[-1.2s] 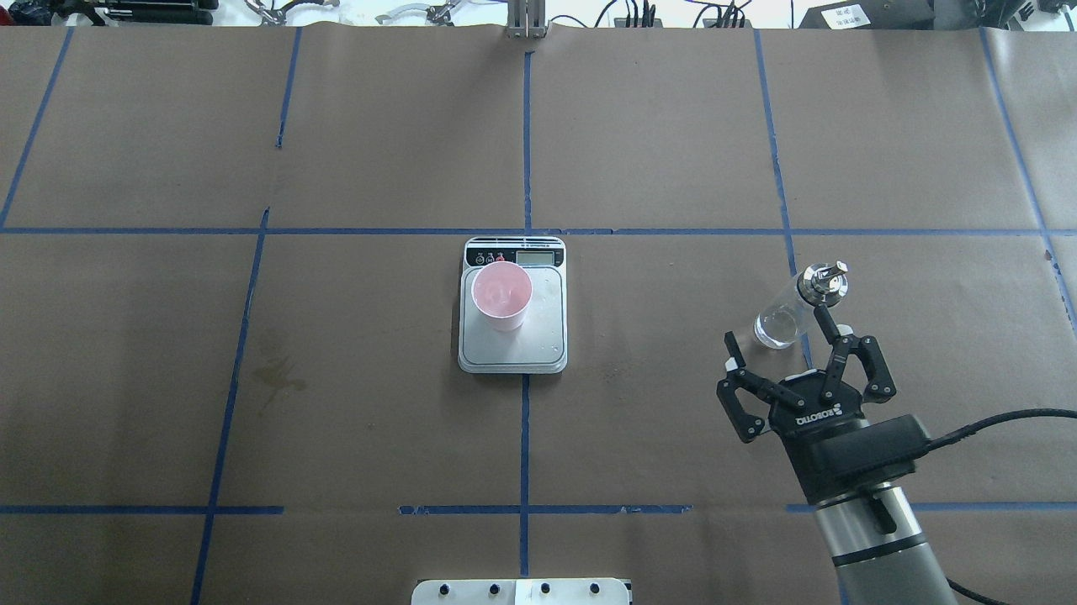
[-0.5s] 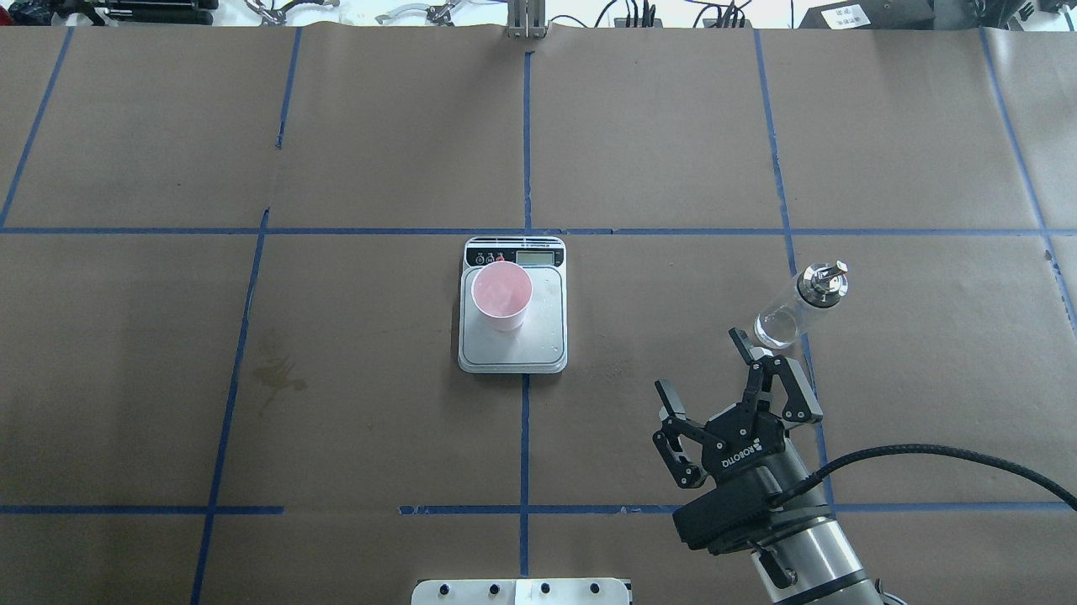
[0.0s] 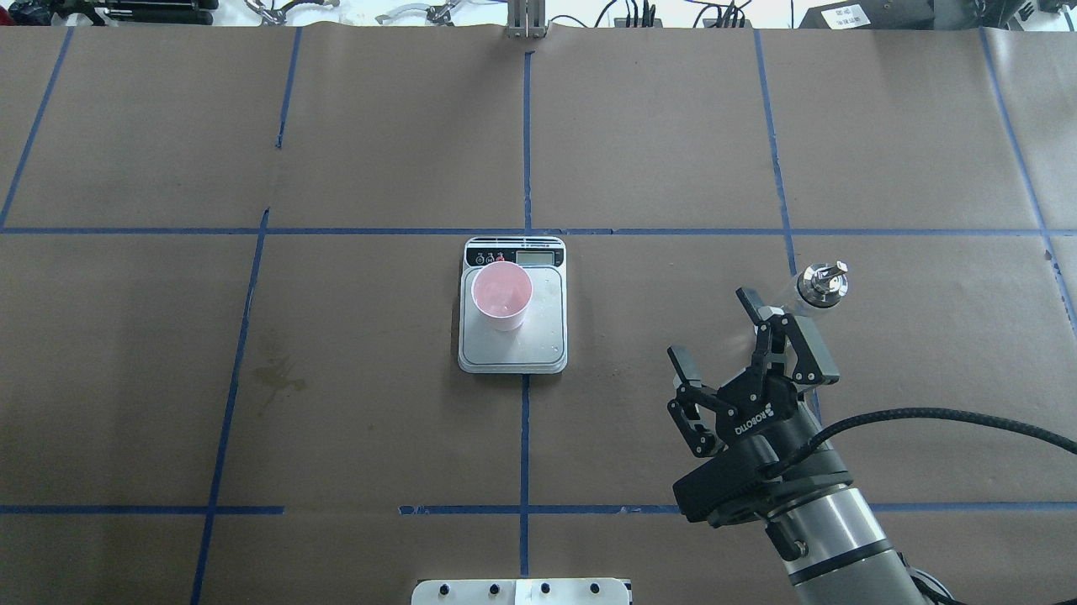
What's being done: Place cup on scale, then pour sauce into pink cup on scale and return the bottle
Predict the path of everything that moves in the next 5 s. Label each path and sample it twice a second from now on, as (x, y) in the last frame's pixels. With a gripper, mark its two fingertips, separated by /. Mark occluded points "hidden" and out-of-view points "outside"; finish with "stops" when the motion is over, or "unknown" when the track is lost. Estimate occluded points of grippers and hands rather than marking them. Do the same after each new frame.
robot's right gripper: (674, 350)/(736, 298) (684, 308)/(737, 253) (682, 304)/(736, 249) (744, 312)/(822, 264) (818, 313)/(905, 271) (955, 310)/(1045, 270) (1018, 250)/outside outside outside outside outside

